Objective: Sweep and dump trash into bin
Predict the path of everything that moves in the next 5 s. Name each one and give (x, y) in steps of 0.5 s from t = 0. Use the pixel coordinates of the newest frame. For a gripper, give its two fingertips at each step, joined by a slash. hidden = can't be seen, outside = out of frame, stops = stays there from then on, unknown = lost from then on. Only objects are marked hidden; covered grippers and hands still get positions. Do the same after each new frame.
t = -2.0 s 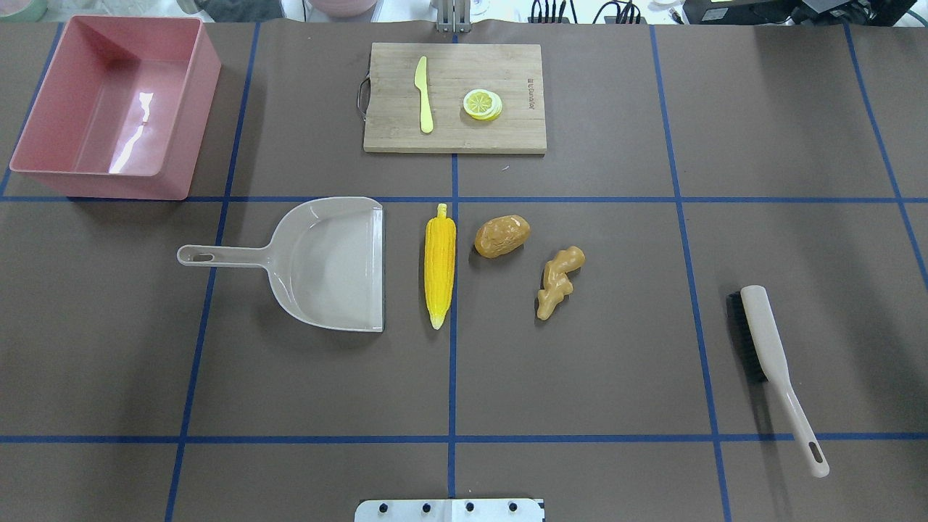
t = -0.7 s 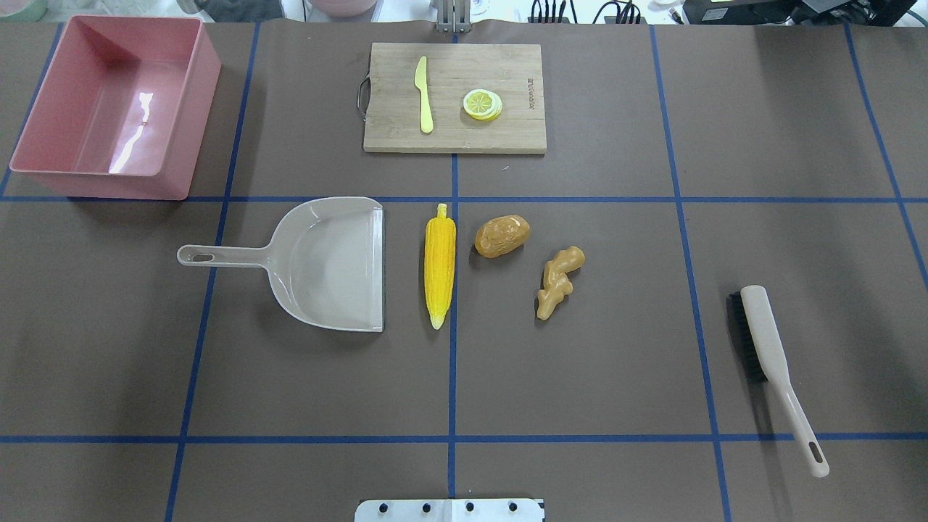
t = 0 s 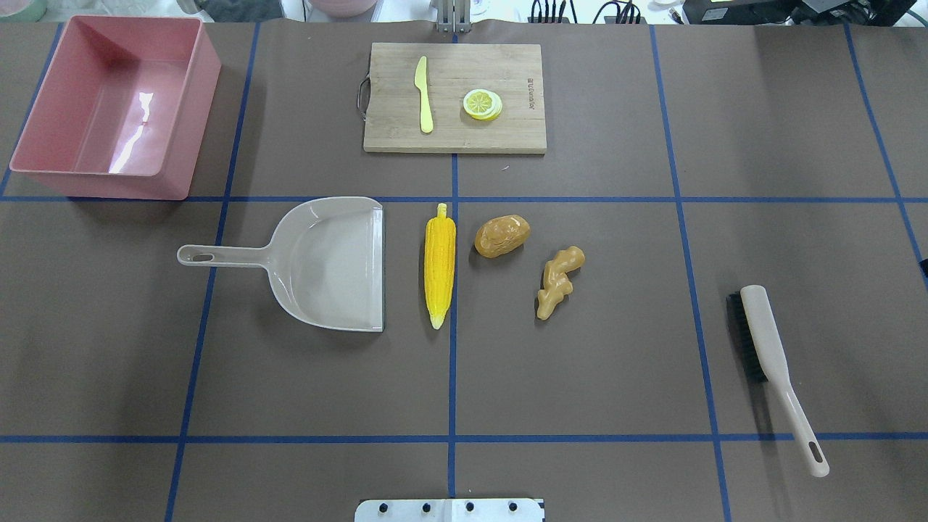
white brush with black bristles: (773, 368) (773, 368) (773, 368) (773, 368) (773, 368) (773, 368) (773, 368) (773, 368) (772, 371) (764, 366) (710, 359)
robot's left gripper: outside outside outside (52, 123)/(86, 147) (131, 161)/(153, 200) (169, 191)/(184, 233) (195, 228)/(200, 274) (221, 237)/(224, 282) (238, 236)/(242, 275) (250, 247)/(253, 284) (257, 259)/(259, 279)
robot's right gripper: (922, 274)/outside (860, 323)/(926, 321) (814, 358)/(881, 356) (792, 389)/(856, 384) (763, 424)/(823, 412) (774, 441)/(835, 430) (783, 454)/(841, 442) (779, 459)/(826, 448) (798, 466)/(828, 460) (799, 466)/(817, 462) (747, 461)/(764, 456)

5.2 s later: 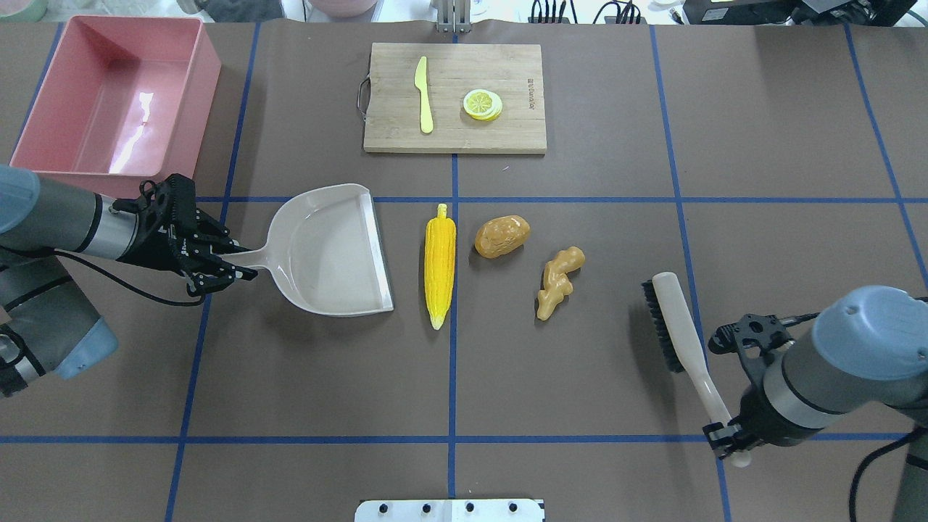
beige dustpan: (313, 252) (313, 254) (314, 255) (315, 255) (315, 254) (314, 251) (315, 248) (314, 255) (313, 256) (309, 235) (302, 230)
white brush with black bristles: (689, 357) (633, 333) (613, 301) (624, 278) (615, 285) (561, 300) (528, 304) (511, 311) (496, 316) (490, 317) (485, 318)
yellow corn cob: (439, 267) (439, 267) (439, 267) (439, 267) (439, 267) (439, 267) (439, 267) (435, 266) (432, 265) (427, 265) (416, 263)
brown potato: (502, 236) (502, 236) (502, 236) (502, 236) (502, 236) (496, 233) (483, 226) stops
ginger root: (560, 281) (559, 278) (561, 272) (564, 265) (560, 266) (523, 272) (492, 279) (476, 285) (462, 290) (455, 291) (448, 292)
robot's left gripper: (258, 260)/(260, 277) (258, 261)/(258, 278) (260, 259)/(260, 277) (261, 258)/(261, 275) (259, 257)/(259, 275) (259, 256)/(259, 273) (259, 249)/(260, 267) (256, 256)/(256, 274) (255, 260)/(254, 278) (248, 236)/(248, 254) (246, 235)/(245, 254)
robot's right gripper: (719, 454)/(736, 449) (651, 437)/(668, 431) (633, 386)/(650, 381) (640, 362)/(658, 359) (615, 375)/(632, 372) (574, 384)/(591, 381) (536, 393)/(554, 389) (519, 402)/(537, 399) (506, 405)/(524, 401) (497, 406)/(514, 402) (487, 413)/(504, 409)

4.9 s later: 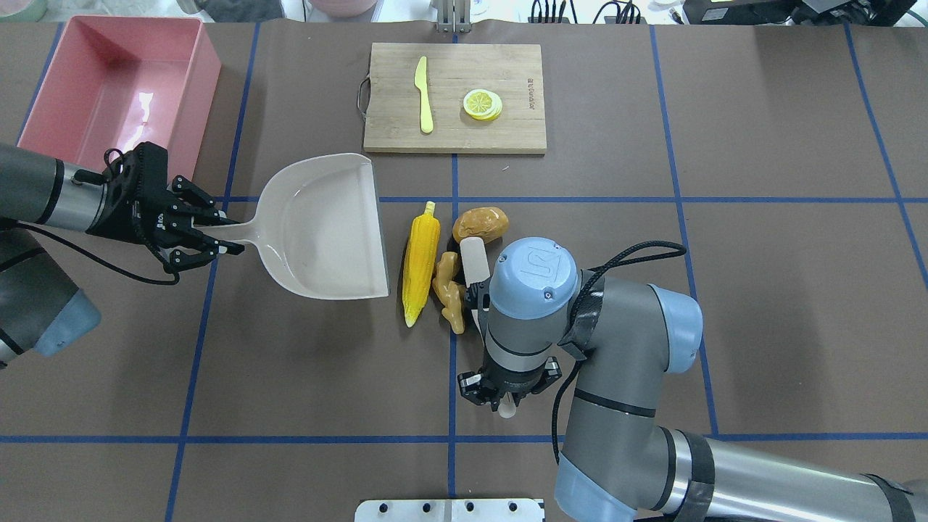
beige dustpan: (306, 229) (287, 232) (278, 235) (277, 243) (283, 265) (283, 270) (284, 273) (286, 274) stops
white brush with black bristles: (484, 318) (485, 320) (487, 320) (493, 317) (514, 305) (531, 294) hidden hidden hidden hidden hidden
yellow corn cob: (420, 264) (402, 262) (398, 261) (401, 261) (400, 261) (400, 261) (400, 261) (400, 261) (399, 261) (394, 260) (379, 264)
brown potato: (480, 226) (480, 226) (480, 226) (480, 226) (480, 226) (480, 226) (473, 227) (462, 227) (447, 226) (425, 224) (408, 226)
robot's left gripper: (248, 234)/(248, 253) (225, 241)/(225, 260) (216, 236)/(216, 255) (219, 245)/(217, 265) (226, 261)/(224, 280) (225, 266)/(223, 285) (228, 268)/(227, 286) stops
robot's right gripper: (488, 412)/(505, 408) (489, 414)/(507, 410) (496, 411)/(514, 408) (501, 405)/(518, 402) (520, 395)/(539, 393) (537, 382)/(555, 381) (533, 373)/(551, 372) (510, 372)/(528, 371) (473, 380)/(491, 380) (443, 387)/(461, 387) (411, 400)/(429, 401)

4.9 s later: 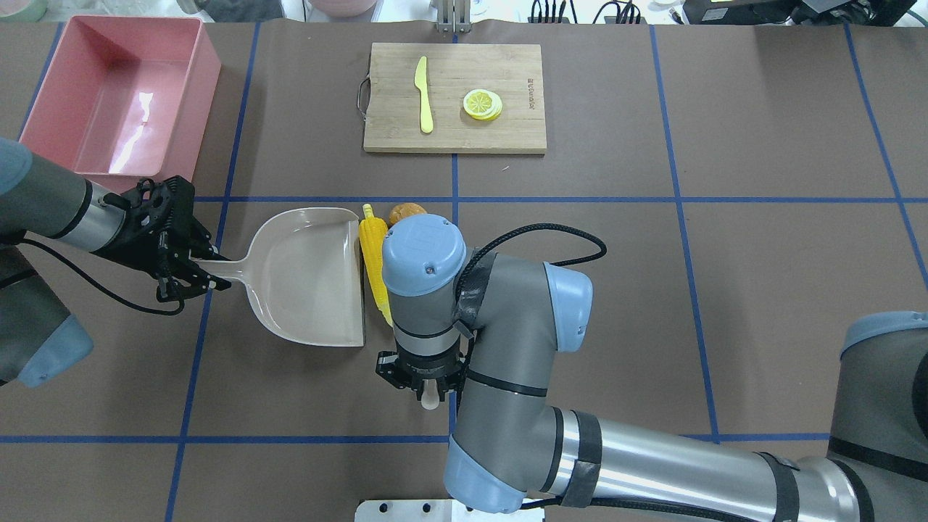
white brush with black bristles: hidden (402, 322) (383, 325) (366, 328) (340, 317) (366, 324) (417, 328) (465, 320) (464, 312) (458, 305) (419, 312)
yellow corn cob: (380, 264) (376, 265) (371, 264) (366, 263) (357, 260) (365, 261) (373, 262) stops
robot's right gripper: (420, 397)/(438, 398) (383, 410)/(402, 412) (357, 418)/(376, 419) (337, 416)/(357, 417) (318, 412)/(337, 413) (343, 416)/(363, 416) (406, 424)/(425, 424) (462, 410)/(480, 409) (470, 402)/(487, 401) (453, 394)/(470, 392) (409, 406)/(427, 403)

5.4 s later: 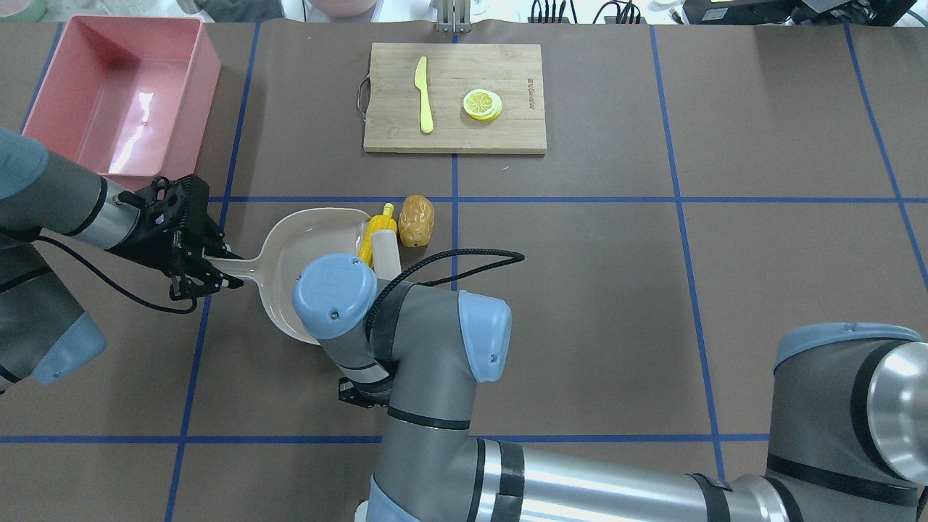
white brush with black bristles: (384, 318) (376, 302) (421, 301) (461, 302) hidden hidden hidden hidden hidden hidden hidden
robot's right gripper: (380, 409)/(397, 406) (381, 401)/(399, 398) (440, 398)/(459, 396) (477, 400)/(496, 398) (488, 388)/(507, 387) (485, 381)/(503, 380) (470, 369)/(488, 368) (454, 363)/(472, 362) (448, 362)/(465, 361) (442, 362)/(460, 360) (418, 359)/(436, 357)

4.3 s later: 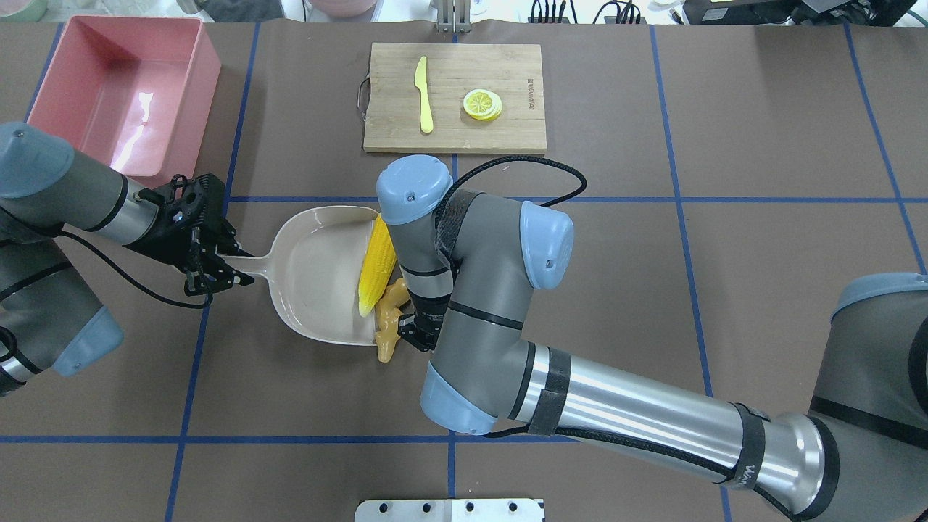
ginger root: (390, 319) hidden hidden hidden hidden (418, 325) (418, 325) (418, 325) (418, 325) hidden hidden
robot's right gripper: (446, 363)/(464, 361) (425, 359)/(443, 357) (404, 359)/(422, 356) (382, 358)/(400, 356) (365, 354)/(383, 352) (342, 355)/(361, 353) (328, 360)/(348, 359) (330, 360)/(349, 359) (357, 365)/(377, 363) (393, 369)/(412, 366) (458, 386)/(477, 383)

